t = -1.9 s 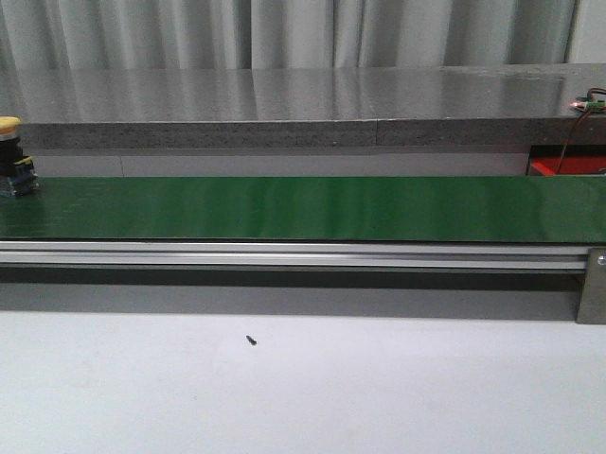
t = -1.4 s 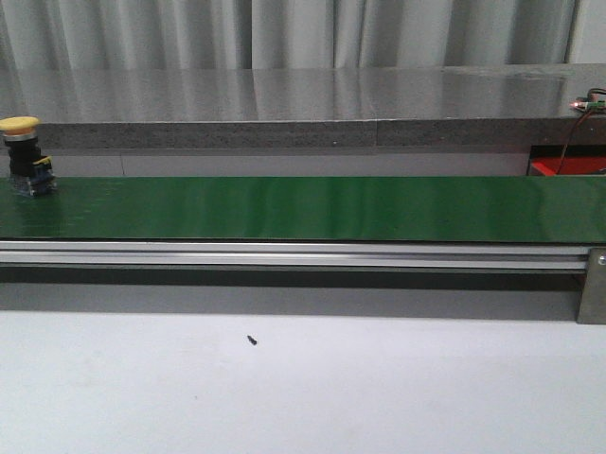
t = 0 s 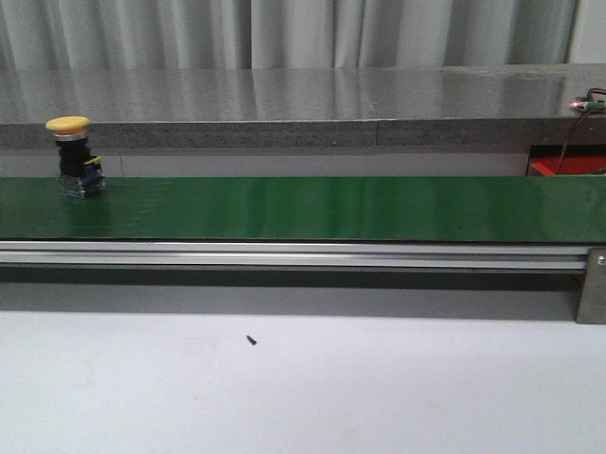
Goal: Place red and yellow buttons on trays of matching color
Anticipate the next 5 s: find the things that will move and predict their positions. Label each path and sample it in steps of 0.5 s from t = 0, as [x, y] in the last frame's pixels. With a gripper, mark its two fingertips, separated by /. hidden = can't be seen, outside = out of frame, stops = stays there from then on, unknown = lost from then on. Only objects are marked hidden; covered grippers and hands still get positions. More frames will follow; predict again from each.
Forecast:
yellow push button: [76, 157] [95, 157] [114, 158] [133, 158] [153, 158] [172, 158] [192, 158] [212, 158] [230, 158] [249, 158] [267, 158]
red push button: hidden hidden hidden hidden hidden hidden hidden hidden [0, 176] [8, 176] [16, 176]
robot's right gripper: outside outside outside outside outside outside outside [459, 29]/[518, 38] [342, 76]/[382, 68] [314, 116]/[351, 104] [311, 119]/[347, 106]

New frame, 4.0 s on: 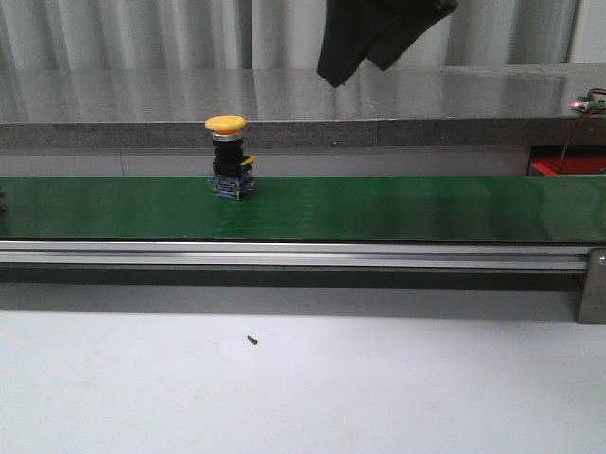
yellow push button: [230, 158] [249, 158] [267, 158] [286, 158] [304, 158] [323, 158] [350, 153] [410, 126] hidden hidden hidden
red push button: [0, 176] [8, 176] [16, 176] [28, 176] [47, 176] [67, 176] [89, 176] [110, 176] [131, 176] [152, 176] [175, 176]
robot's right gripper: [342, 76]/[382, 68] [314, 116]/[351, 104] [311, 119]/[347, 106] [322, 134]/[357, 121] [328, 152]/[362, 138] [330, 150]/[365, 136] [338, 146]/[360, 137] [370, 114]/[394, 110] [568, 90]/[600, 88] outside outside

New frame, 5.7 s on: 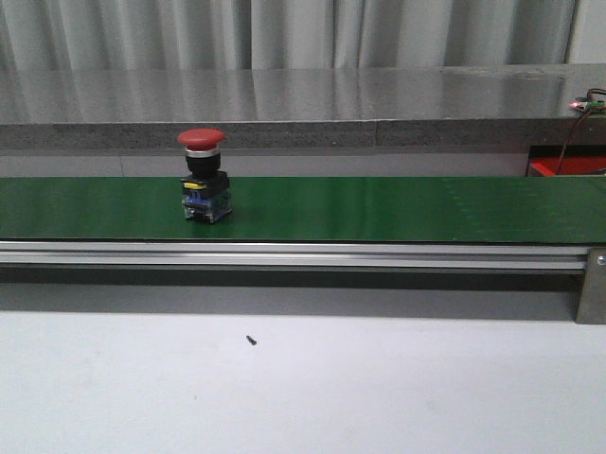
red push button: [205, 176] [229, 176] [253, 176] [276, 176] [302, 176] [326, 176] [347, 176] [369, 176] [394, 176] [414, 176] [421, 162]
robot's right gripper: outside outside outside outside outside outside [539, 124]/[582, 114] [430, 184]/[463, 167] [419, 215]/[446, 198] [418, 215]/[445, 197] [423, 208]/[439, 197]

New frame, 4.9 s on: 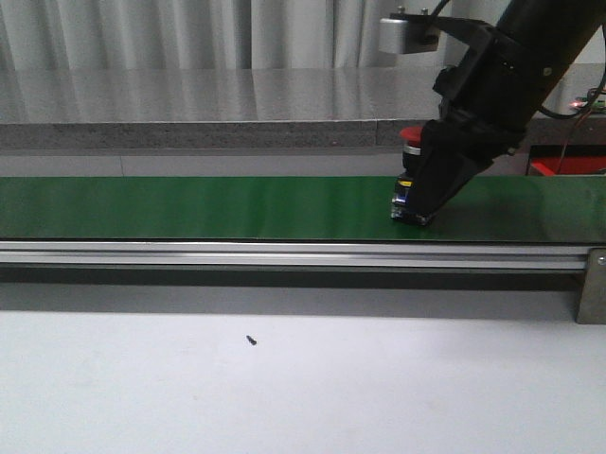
red push button: [418, 176] [437, 107] [604, 51] hidden hidden hidden hidden hidden hidden hidden hidden
robot's right gripper: [424, 210]/[440, 199] [437, 146]/[455, 136] outside outside outside outside outside outside outside outside outside

